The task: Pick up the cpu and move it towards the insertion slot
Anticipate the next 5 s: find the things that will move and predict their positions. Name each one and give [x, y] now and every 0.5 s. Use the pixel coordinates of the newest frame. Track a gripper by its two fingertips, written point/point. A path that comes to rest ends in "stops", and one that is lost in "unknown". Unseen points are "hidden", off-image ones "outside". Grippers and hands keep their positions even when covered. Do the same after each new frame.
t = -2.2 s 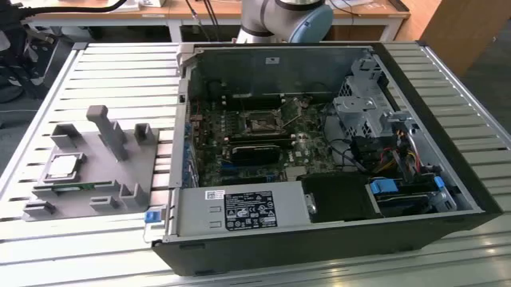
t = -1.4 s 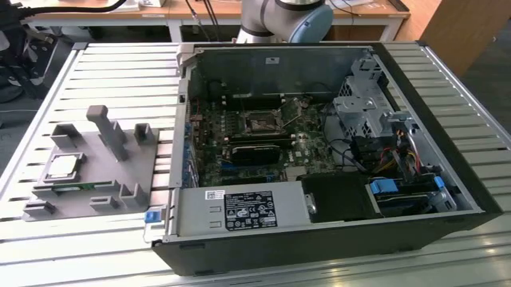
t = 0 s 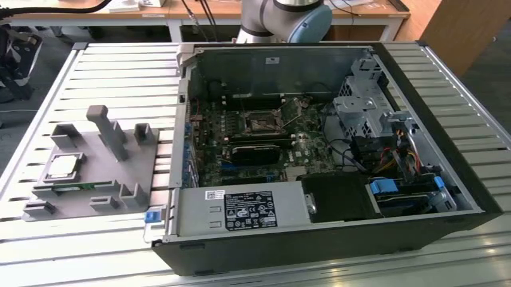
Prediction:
black two-finger gripper: [27, 97]/[0, 98] [18, 96]/[0, 97] [15, 95]/[0, 97] [15, 96]/[0, 98] [17, 98]/[0, 100] [21, 103]/[0, 105] [25, 107]/[0, 109] [28, 111]/[0, 113] [30, 114]/[0, 116] [32, 117]/[0, 119] [34, 120]/[0, 122]

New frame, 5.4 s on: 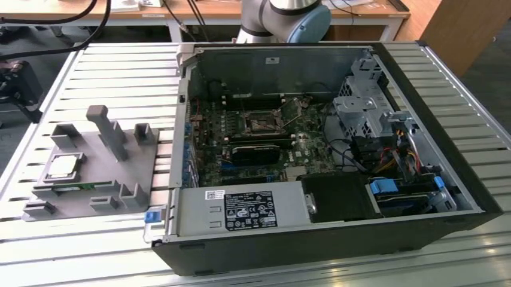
black two-finger gripper: [36, 122]/[0, 124] [38, 124]/[0, 126] [39, 126]/[0, 129] [41, 128]/[0, 131] [42, 130]/[0, 133] [44, 133]/[0, 135] [46, 135]/[1, 137] [48, 137]/[3, 139] [50, 139]/[5, 142] [52, 142]/[8, 144] [54, 144]/[11, 146]

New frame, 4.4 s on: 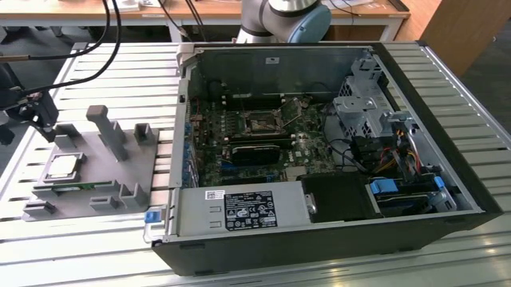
black two-finger gripper: [51, 141]/[7, 143] [54, 143]/[10, 146] [56, 146]/[13, 148] [58, 148]/[16, 150] [61, 150]/[19, 152] [63, 151]/[22, 154] [65, 153]/[25, 156] [67, 155]/[28, 158] [70, 157]/[30, 160] [72, 159]/[33, 163] [74, 161]/[35, 164]

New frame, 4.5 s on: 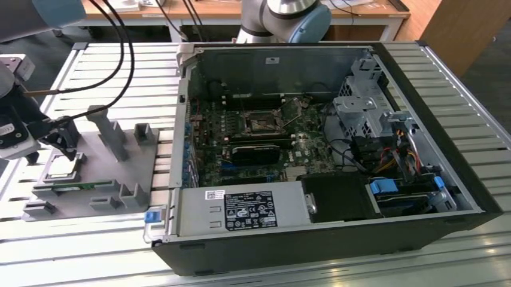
black two-finger gripper: [72, 159]/[33, 163] [74, 161]/[35, 164] [76, 163]/[37, 166] [78, 164]/[39, 167] [79, 166]/[41, 168] [80, 167]/[42, 169] stops

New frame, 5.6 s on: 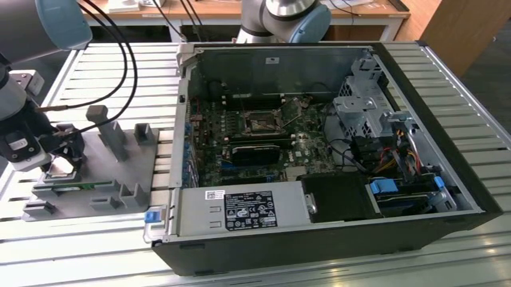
silver square CPU: [62, 165] [62, 165] [62, 165] [62, 165] [60, 163] [59, 162] [58, 160] [57, 159] [55, 157] [54, 156] [52, 154]
black two-finger gripper: [78, 169]/[46, 171] [78, 169]/[47, 170] [77, 168]/[47, 170] [76, 168]/[48, 169] [75, 166]/[46, 168] [75, 164]/[45, 167] [74, 163]/[44, 165] [73, 162]/[43, 163] [71, 160]/[42, 162] [70, 159]/[40, 161] [68, 157]/[38, 159]

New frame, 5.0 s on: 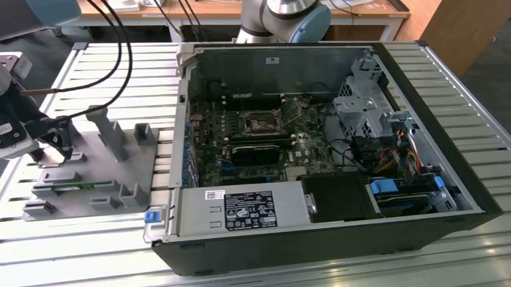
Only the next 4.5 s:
silver square CPU: [52, 154] [50, 152] [49, 150] [47, 148] [45, 147] [44, 146] [43, 145] stops
black two-finger gripper: [68, 157]/[38, 159] [66, 155]/[37, 158] [65, 154]/[35, 156] [64, 152]/[34, 155] [62, 151]/[32, 153] [61, 150]/[30, 152] [61, 149]/[30, 151] stops

